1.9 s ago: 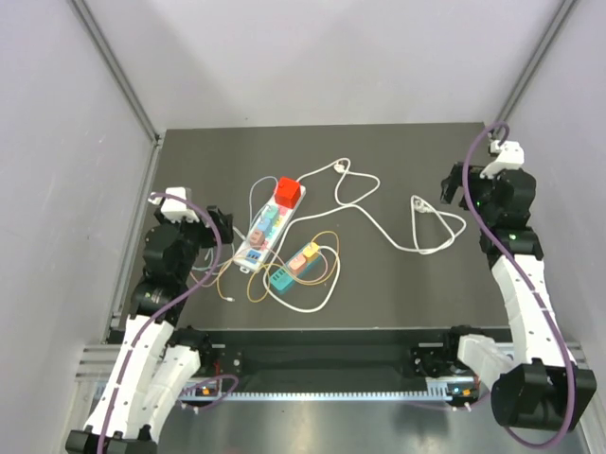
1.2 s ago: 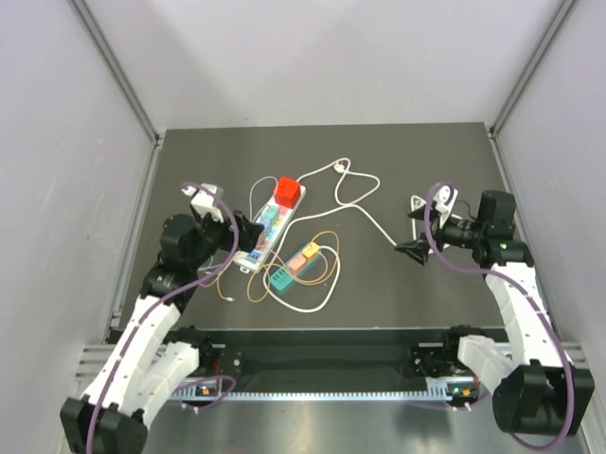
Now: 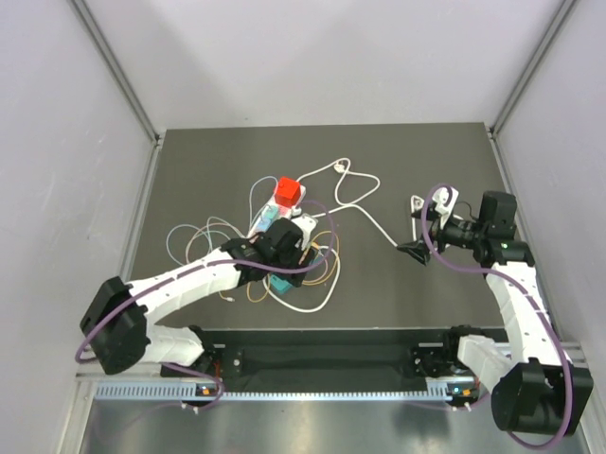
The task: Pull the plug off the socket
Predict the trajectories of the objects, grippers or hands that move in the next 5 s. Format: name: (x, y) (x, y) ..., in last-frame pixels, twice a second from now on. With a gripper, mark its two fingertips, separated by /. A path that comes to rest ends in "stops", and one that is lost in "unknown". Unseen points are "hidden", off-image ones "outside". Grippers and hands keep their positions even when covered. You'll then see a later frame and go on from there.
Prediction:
teal power strip: (294, 268) (294, 268) (297, 266) (312, 255) (321, 253) (326, 232) (337, 224) (341, 221) (353, 215) (348, 222) (340, 240)
pink charger plug: (297, 263) hidden hidden (315, 241) (317, 244) (316, 227) (327, 222) (330, 220) (330, 222) (307, 231) (299, 206)
yellow charger plug: (311, 250) hidden hidden (322, 227) (319, 229) (312, 212) (321, 207) (323, 205) (338, 198) (331, 207) (320, 228)
robot's left gripper: (282, 262)/(303, 275) (289, 261)/(305, 271) (294, 264)/(302, 270) (304, 249)/(313, 254) (313, 248)/(322, 249) (316, 231)/(323, 227) (328, 226)/(334, 221) (332, 226)/(338, 220) (328, 226)/(334, 222) (302, 234)/(311, 233) (284, 203)/(294, 204)
robot's right gripper: (397, 245)/(411, 216) (398, 245)/(411, 216) (398, 246)/(412, 216) (393, 249)/(404, 223) (369, 255)/(373, 232) (343, 256)/(355, 239) (332, 255)/(348, 245) (344, 243)/(349, 240) (356, 237)/(362, 235) (351, 245)/(356, 242) (345, 266)/(349, 262)

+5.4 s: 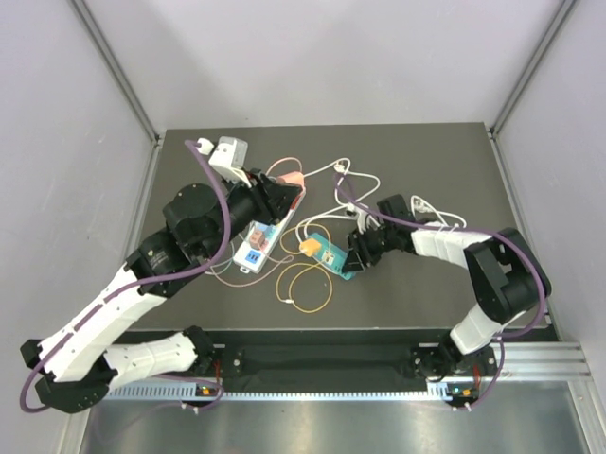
pink charger plug: (292, 183) (292, 197) (286, 183) (297, 185) (263, 98) hidden hidden (182, 9) (153, 18) (148, 33) (167, 66)
yellow charger plug: (310, 247) (313, 240) (320, 233) stops
robot's left gripper: (290, 184)/(300, 187) (290, 201)/(300, 203) (284, 188)/(295, 192) (295, 188)/(306, 192) (275, 100)/(289, 103) outside outside (172, 8)/(191, 6) (138, 24)/(155, 19) (149, 37)/(166, 33) (162, 78)/(178, 76)
robot's right gripper: (341, 270)/(347, 265) (340, 272)/(349, 254) (346, 274)/(352, 251) (354, 274)/(353, 242) (364, 265)/(366, 233) (369, 258)/(374, 226) (370, 258)/(375, 227) (352, 286)/(348, 253) (307, 302)/(305, 269) (307, 295)/(308, 288) (332, 242)/(332, 242)

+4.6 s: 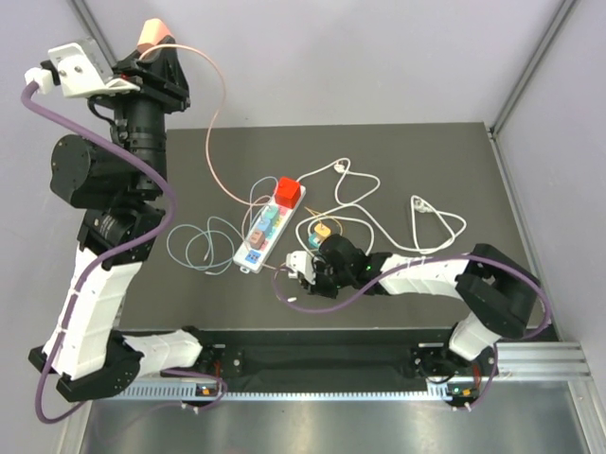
pink charger plug: (155, 38) (171, 76) (141, 9) hidden hidden hidden (131, 27) (155, 51) hidden hidden hidden
robot's left gripper: (151, 41)/(168, 37) (166, 81)/(182, 78) (138, 10)/(158, 5) outside outside outside (133, 35)/(142, 27) (153, 57)/(162, 51) (178, 112)/(187, 109) (191, 155)/(199, 152) (189, 175)/(213, 162)
robot's right gripper: (307, 292)/(307, 291) (335, 243)/(335, 243) (333, 286)/(331, 269) (344, 272)/(343, 240) (356, 267)/(355, 234) (358, 270)/(356, 239) (362, 268)/(360, 237) (365, 266)/(364, 234) stops

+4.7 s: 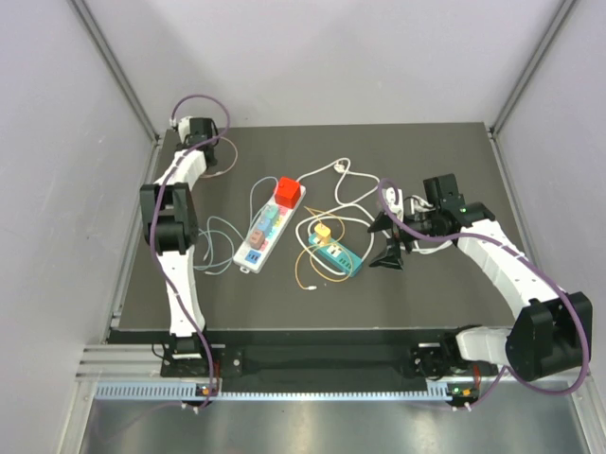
teal power strip: (335, 254) (335, 254) (335, 254) (335, 254) (335, 254) (336, 254) (341, 253) (355, 253) (356, 248) (362, 241) (358, 247)
yellow charger plug: (322, 232) (322, 232) (322, 232) (322, 232) (322, 232) hidden hidden (349, 226) (352, 220) (363, 215) (385, 204)
robot's left gripper: (194, 171)/(203, 166) (188, 159)/(213, 145) (219, 182)/(239, 168) (239, 227)/(256, 220) (244, 254)/(257, 244) (246, 258)/(258, 247) (271, 269)/(283, 259) (323, 251)/(340, 244) (338, 242)/(357, 237) (355, 245)/(363, 243) (356, 246)/(364, 243)
robot's right gripper: (368, 263)/(367, 232) (369, 264)/(368, 233) (367, 262)/(368, 229) (330, 252)/(345, 226) (311, 238)/(326, 219) (315, 237)/(319, 231) (326, 227)/(330, 222) (346, 228)/(349, 224) (348, 219)/(352, 215) (357, 217)/(362, 214) (385, 203)/(389, 200)

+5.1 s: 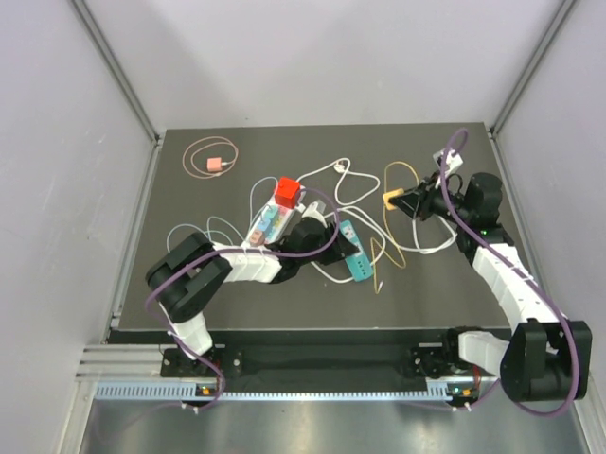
yellow charger plug: (393, 200) (394, 201) (395, 202) (389, 205) (366, 221) (356, 227) (356, 225) (351, 217) (338, 196) (290, 95) hidden
robot's left gripper: (349, 253)/(357, 250) (350, 254)/(359, 252) (338, 244)/(358, 244) (325, 236)/(348, 248) (332, 218)/(347, 251) (355, 219)/(366, 255) (357, 215)/(368, 238) (353, 212)/(362, 228) (332, 194)/(345, 208) (289, 103)/(311, 111) outside
robot's right gripper: (390, 198)/(395, 195) (393, 201)/(397, 197) (393, 202)/(396, 198) (389, 204)/(392, 199) (366, 220)/(367, 214) (353, 230)/(354, 224) (353, 227)/(354, 222) (352, 231)/(356, 216) (376, 229)/(382, 200) stops

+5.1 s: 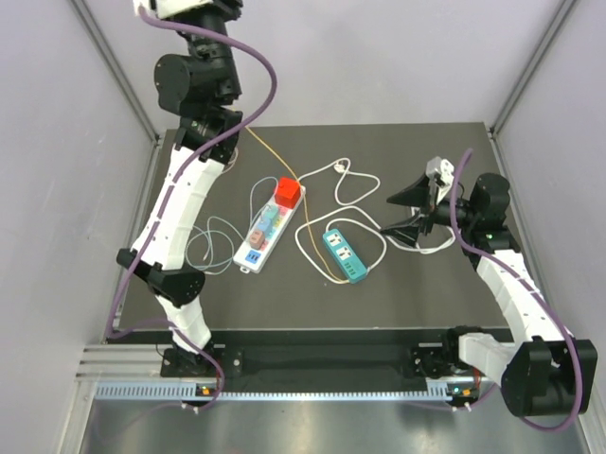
robot's left gripper: outside outside outside outside outside (188, 87)/(202, 79) (195, 133)/(208, 126) (201, 170)/(212, 163) (192, 164)/(211, 152) (200, 150)/(220, 134) (219, 187)/(238, 172)
robot's right gripper: (380, 228)/(387, 200) (366, 237)/(371, 208) (358, 247)/(363, 219) (361, 244)/(367, 217) (361, 243)/(367, 217) (363, 241)/(370, 215) (365, 241)/(371, 214) (365, 240)/(372, 214) (366, 240)/(372, 214) (370, 243)/(375, 216) (372, 238)/(380, 212)

